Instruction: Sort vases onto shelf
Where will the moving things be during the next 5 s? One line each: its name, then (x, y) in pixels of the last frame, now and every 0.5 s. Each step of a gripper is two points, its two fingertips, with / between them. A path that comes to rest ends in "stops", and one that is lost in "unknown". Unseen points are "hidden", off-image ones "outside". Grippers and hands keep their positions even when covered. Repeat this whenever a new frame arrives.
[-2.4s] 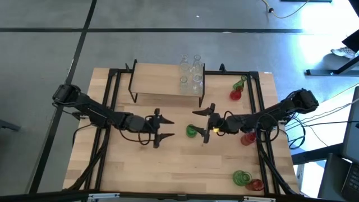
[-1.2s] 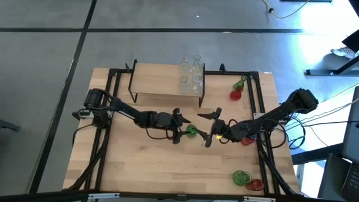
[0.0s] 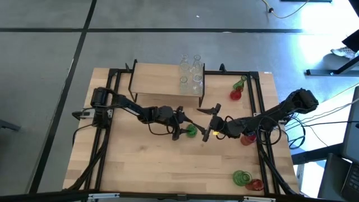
small textured green vase: (191, 131) (191, 131) (191, 131) (191, 132) (186, 132) (173, 114) (168, 92) (170, 71) (173, 69) stops
robot's left gripper: (193, 122)/(192, 131) (194, 125)/(193, 134) (194, 126)/(194, 131) (194, 127)/(194, 131) (190, 130)/(190, 134) (175, 115)/(176, 120) (165, 78)/(167, 82) (170, 64)/(172, 67) (173, 62)/(175, 65) stops

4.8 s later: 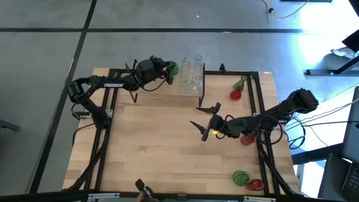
robot's left gripper: (172, 62)/(175, 65) (172, 61)/(176, 65) (170, 72)/(172, 78) (173, 119)/(172, 126) (167, 141)/(163, 149) (173, 160)/(169, 167) (182, 177)/(179, 185) stops
robot's right gripper: (191, 120)/(196, 108) (191, 120)/(196, 108) (191, 121)/(196, 108) (191, 120)/(196, 108) (188, 134)/(191, 120) (208, 166)/(208, 151) (241, 194)/(241, 181) (247, 184)/(251, 173) (243, 183)/(248, 171) stops

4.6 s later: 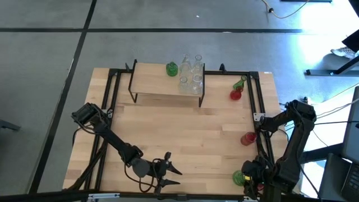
large round green vase: (242, 178) (242, 178) (240, 176) (226, 168) (205, 150) (190, 141) (188, 140) stops
robot's left gripper: (182, 175)/(180, 183) (182, 174)/(180, 183) (182, 174)/(180, 183) (182, 173)/(181, 181) (182, 172)/(180, 181) (182, 172)/(180, 180) (182, 172)/(180, 180) (182, 172)/(180, 180) (183, 171)/(181, 179) (189, 153)/(189, 167) (185, 138)/(185, 153)
robot's right gripper: (241, 182)/(246, 170) (242, 183)/(247, 171) (241, 180)/(244, 172) (228, 175)/(230, 167) (205, 154)/(207, 147) (191, 144)/(192, 136) (188, 142)/(190, 134) (188, 145)/(190, 131) (205, 143)/(208, 128) (209, 151)/(209, 136) (207, 141)/(208, 126)

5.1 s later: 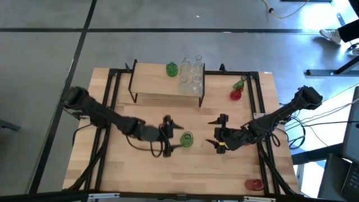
large round green vase: (187, 139) (187, 139) (187, 139) (187, 139) (184, 137) (180, 134) (173, 123) (163, 100) (159, 86) (160, 79) (165, 77)
robot's left gripper: (184, 130)/(185, 146) (186, 123)/(185, 138) (184, 130)/(183, 143) (191, 133)/(190, 147) (191, 135)/(191, 143) (190, 136)/(190, 143) (177, 117)/(177, 124) (166, 91)/(168, 98) (158, 73)/(161, 79) (158, 69)/(162, 74) (165, 68)/(169, 72)

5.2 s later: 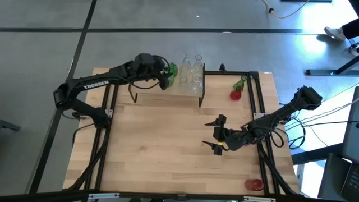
robot's left gripper: (168, 68)/(172, 73) (173, 68)/(177, 73) (174, 69)/(178, 73) (174, 69)/(179, 76) (173, 67)/(180, 77) (171, 62)/(177, 71) (171, 83)/(173, 97) (168, 127)/(165, 141) (160, 137)/(156, 149) (160, 132)/(158, 145) (161, 129)/(160, 142)
robot's right gripper: (202, 140)/(205, 125) (202, 140)/(205, 125) (202, 140)/(205, 125) (202, 140)/(205, 125) (202, 140)/(205, 125) (202, 140)/(205, 125) (202, 144)/(204, 129) (200, 136)/(204, 123) (211, 108)/(220, 98) (230, 86)/(243, 79) (237, 80)/(250, 75)

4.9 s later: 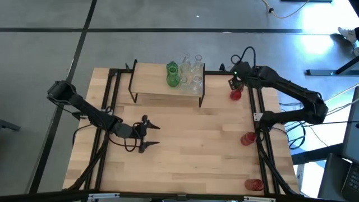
slender green vase: (240, 84) (240, 84) (240, 84) (240, 84) (240, 83) (241, 83) (236, 87) (227, 98) (218, 110) (207, 122) (194, 135)
robot's right gripper: (237, 80)/(250, 75) (236, 80)/(248, 78) (232, 81)/(244, 79) (231, 83)/(243, 80) (235, 82)/(244, 79) (238, 81)/(242, 80) (241, 80)/(241, 80) (229, 78)/(229, 78) (221, 94)/(221, 94) (213, 119)/(213, 119) (197, 130)/(197, 130)

